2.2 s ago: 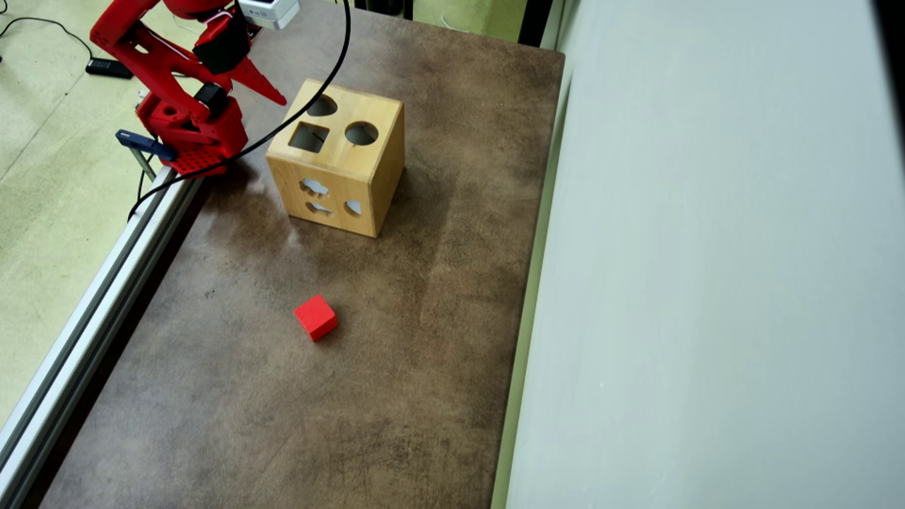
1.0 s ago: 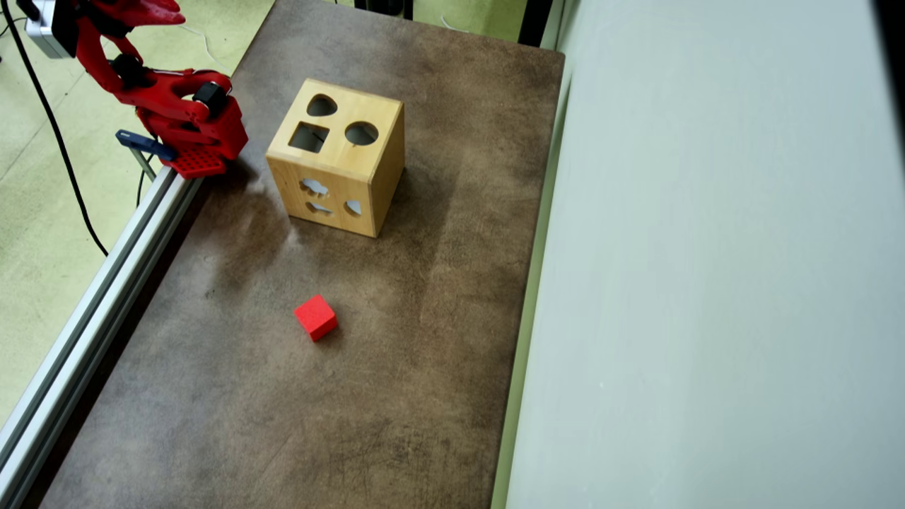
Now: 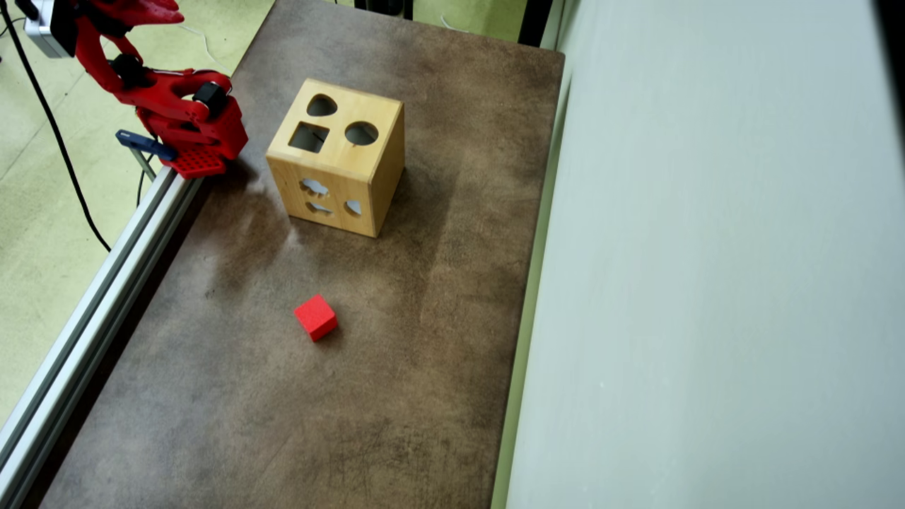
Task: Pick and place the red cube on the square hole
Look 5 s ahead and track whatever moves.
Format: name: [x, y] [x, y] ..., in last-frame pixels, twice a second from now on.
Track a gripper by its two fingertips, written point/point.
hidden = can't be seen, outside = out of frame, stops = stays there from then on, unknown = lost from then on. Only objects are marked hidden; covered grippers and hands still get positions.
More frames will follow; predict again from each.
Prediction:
gripper: [192, 22]/[190, 18] [212, 16]/[211, 12] [227, 88]/[229, 86] [236, 134]/[242, 132] [265, 188]/[271, 186] [286, 232]/[291, 230] [287, 242]/[292, 240] [276, 258]/[306, 245] [273, 287]/[319, 266] [276, 306]/[322, 283] [277, 309]/[331, 282]

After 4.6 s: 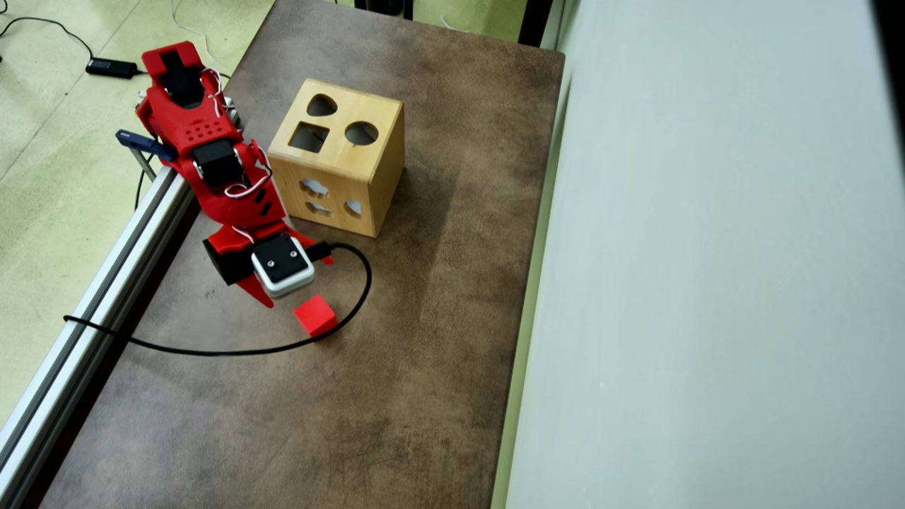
red cube: [317, 318] [317, 318] [317, 318] hidden hidden hidden hidden hidden hidden hidden [285, 198]
gripper: [276, 306]/[322, 283] [278, 310]/[331, 284] [285, 320]/[333, 295] [291, 334]/[337, 308] [302, 328]/[347, 302] [302, 328]/[346, 302] [302, 329]/[337, 308] [302, 330]/[322, 318] [297, 332]/[318, 323] [280, 296]/[303, 291] [267, 195]/[286, 199]

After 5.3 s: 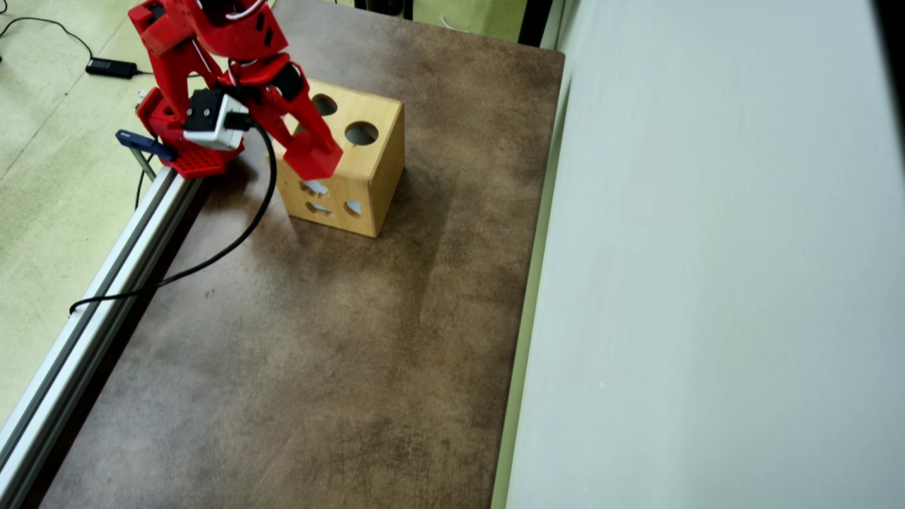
red cube: [312, 156] [328, 105] [303, 113] [298, 116] [297, 118] [297, 119] [297, 119] [299, 122] [301, 125] stops
gripper: [300, 157]/[319, 158] [315, 106]/[333, 104] [288, 112]/[307, 113] [286, 115]/[305, 117] [284, 117]/[303, 120] [284, 117]/[303, 120] [284, 117]/[303, 120] [283, 121]/[303, 124] [289, 123]/[309, 127] stops

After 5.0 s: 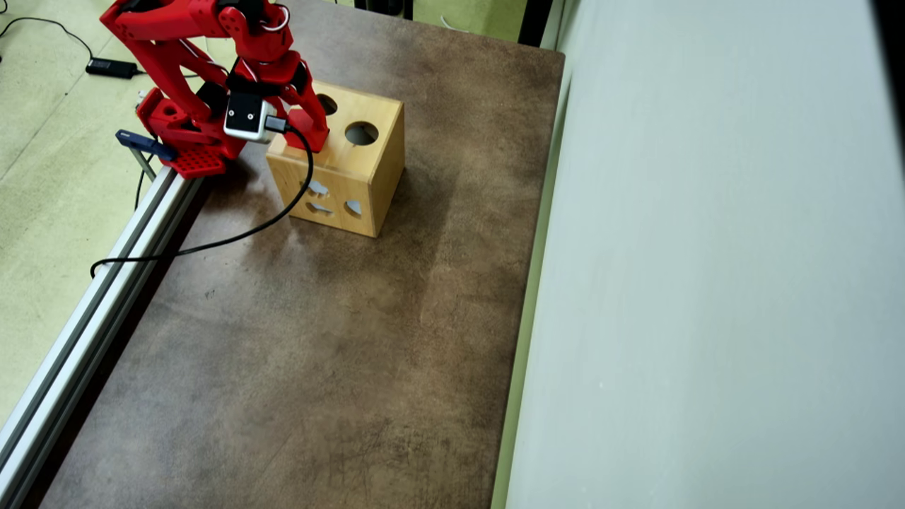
gripper: [288, 129]/[308, 133] [289, 134]/[309, 140] [290, 130]/[310, 135] [289, 128]/[309, 132] [288, 125]/[308, 130] [286, 124]/[306, 128] [287, 123]/[307, 127] [289, 119]/[310, 122] [289, 119]/[310, 122] [289, 119]/[310, 122] [289, 118]/[329, 125]

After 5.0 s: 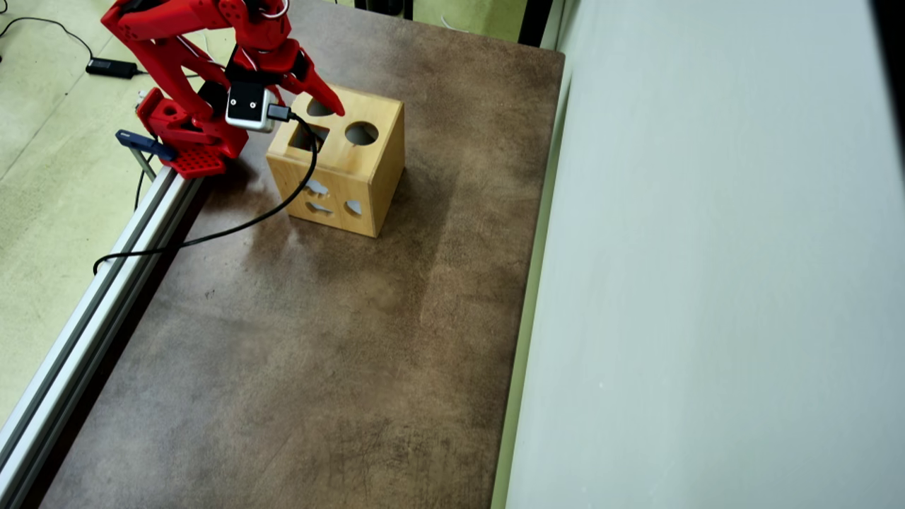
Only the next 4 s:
gripper: [289, 118]/[329, 125] [287, 113]/[341, 121] [286, 111]/[340, 117] [279, 102]/[360, 110] stops

